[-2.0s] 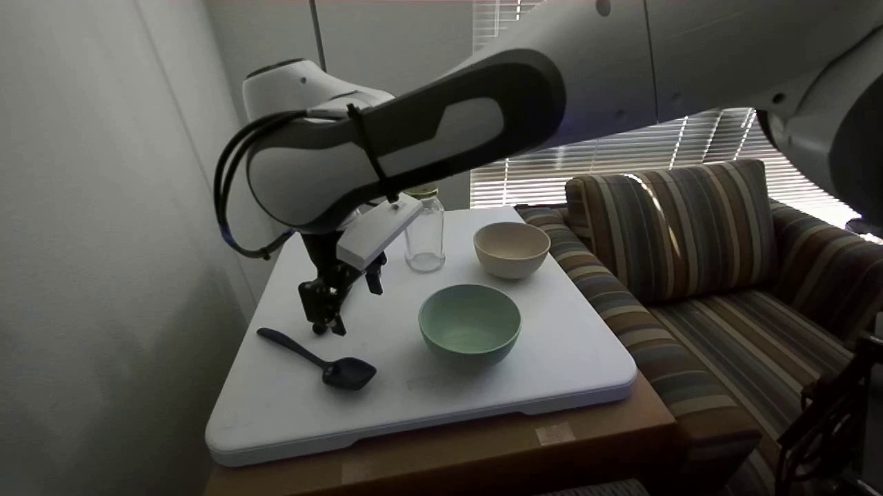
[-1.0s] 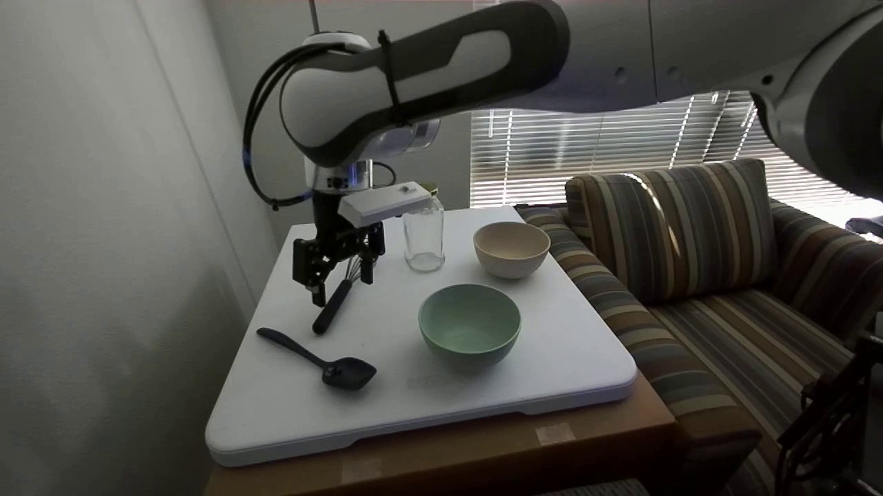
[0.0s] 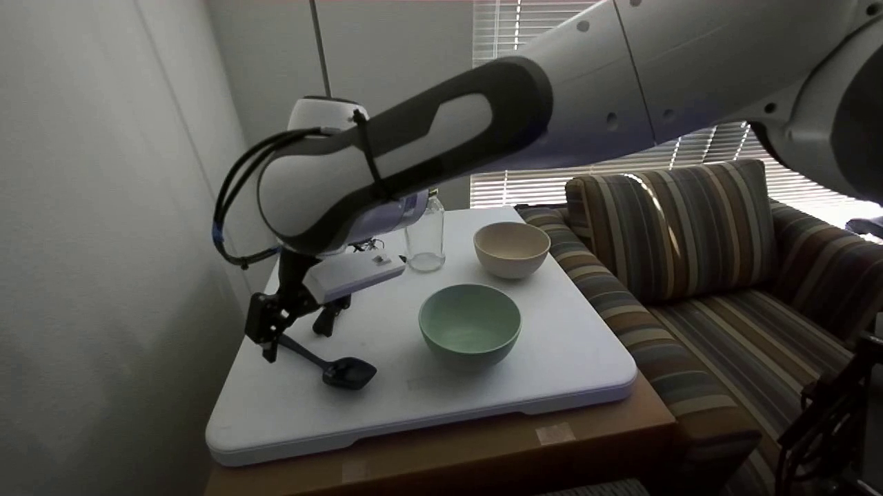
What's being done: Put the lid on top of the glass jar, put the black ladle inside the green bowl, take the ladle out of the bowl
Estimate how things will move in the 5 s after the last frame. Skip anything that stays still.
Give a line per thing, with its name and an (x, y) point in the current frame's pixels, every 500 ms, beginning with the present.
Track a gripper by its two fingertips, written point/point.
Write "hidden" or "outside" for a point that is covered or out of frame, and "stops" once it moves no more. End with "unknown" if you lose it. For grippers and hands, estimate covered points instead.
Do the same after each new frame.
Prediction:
black ladle: (323, 361) (323, 361) (323, 361) (328, 356) (333, 351) (328, 351) (311, 329) (314, 274) (331, 217) (363, 194) (366, 202)
gripper: (323, 332)/(273, 356) (320, 344)/(273, 373) (311, 339)/(286, 356) (314, 333)/(285, 357) (314, 333)/(306, 339) (311, 336)/(303, 342) (282, 320)/(274, 325) (273, 262)/(264, 267) (305, 207)/(297, 212) (341, 191)/(335, 196) (335, 192)/(329, 195)

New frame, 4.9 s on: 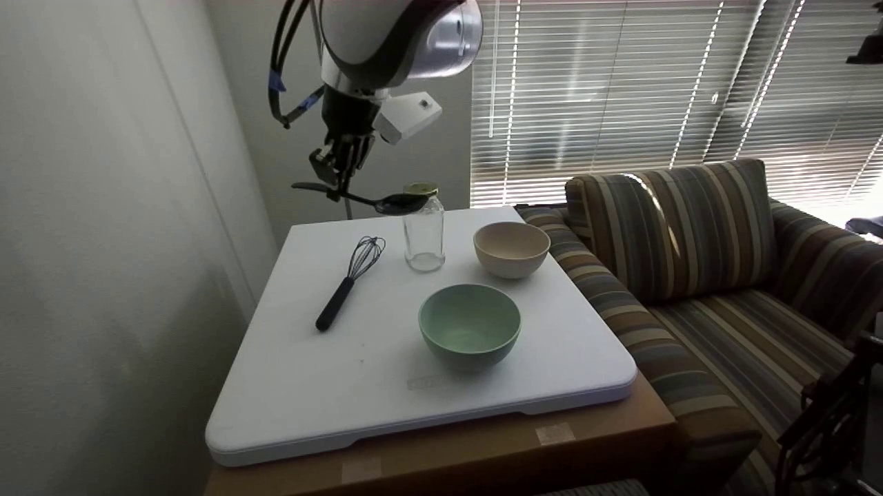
black ladle: (368, 200) (351, 213) (355, 218) (387, 219) (431, 237) (448, 267) (445, 279) (429, 270) (414, 288) (412, 289) (424, 275)
gripper: (340, 193)/(335, 197) (324, 195)/(317, 198) (328, 201)/(322, 205) (359, 199)/(352, 202) (402, 224)/(396, 227) (418, 246)/(412, 248) (416, 256)/(409, 258) (406, 244)/(400, 247) (387, 266)/(380, 270) (383, 267)/(376, 271) (397, 246)/(391, 250)

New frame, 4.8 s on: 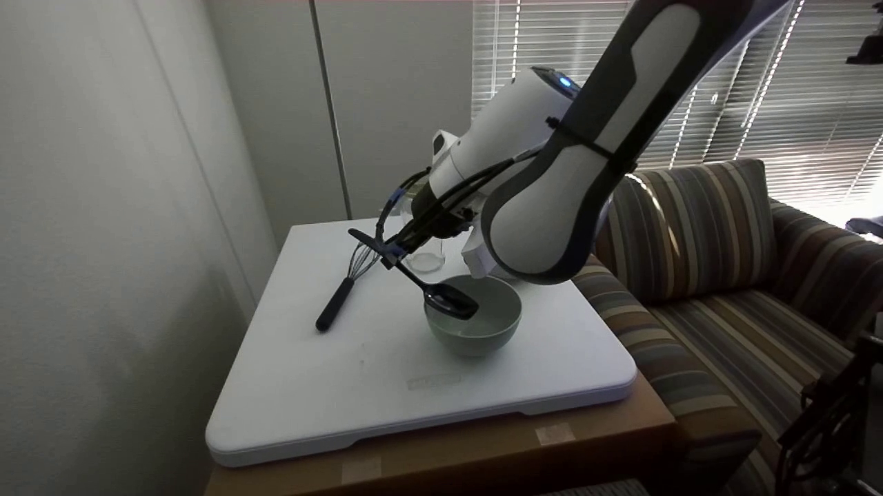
black ladle: (418, 282) (433, 263) (451, 273) (469, 292) (462, 294) (455, 296) (455, 296) (455, 296) (455, 296) (455, 296) (461, 286)
green bowl: (472, 316) (472, 316) (473, 316) (479, 316) (478, 316) (477, 316) (477, 316) (477, 316) (477, 316) (477, 316) (491, 314)
gripper: (391, 258)/(385, 262) (406, 231)/(400, 235) (426, 250)/(420, 253) (440, 268)/(434, 271) (436, 271)/(423, 277) (443, 249)/(412, 263) (455, 223)/(420, 239) (454, 201)/(420, 220) (442, 204)/(408, 224) (423, 227)/(389, 248) (403, 246)/(383, 260)

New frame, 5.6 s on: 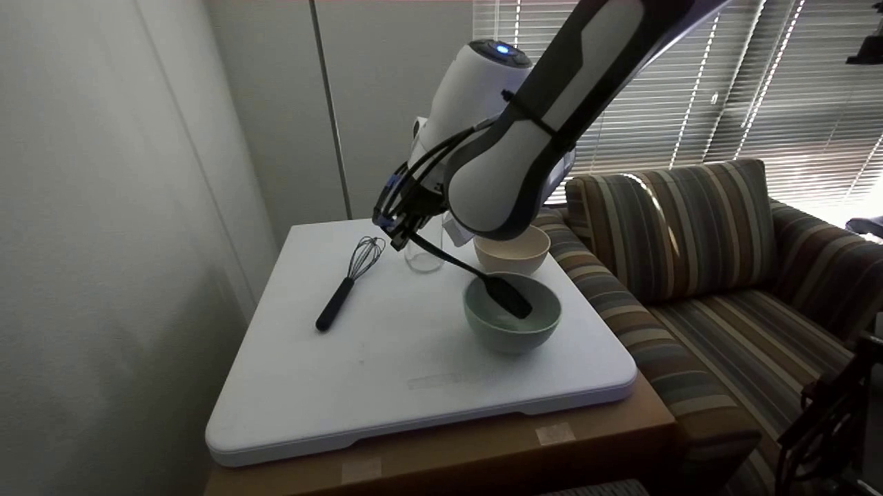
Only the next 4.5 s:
black ladle: (469, 271) (470, 262) (467, 253) (452, 242) (416, 247) (407, 265) (414, 292) (404, 322) (406, 337) (410, 346)
green bowl: (512, 313) (527, 298) stops
gripper: (397, 244)/(395, 246) (397, 234)/(396, 236) (393, 227)/(391, 228) (373, 205)/(372, 206) (326, 197)/(324, 198) (330, 199)/(328, 199) (348, 246)/(346, 246) (331, 268)/(325, 269) (347, 274)/(319, 283) (343, 236)/(300, 250)

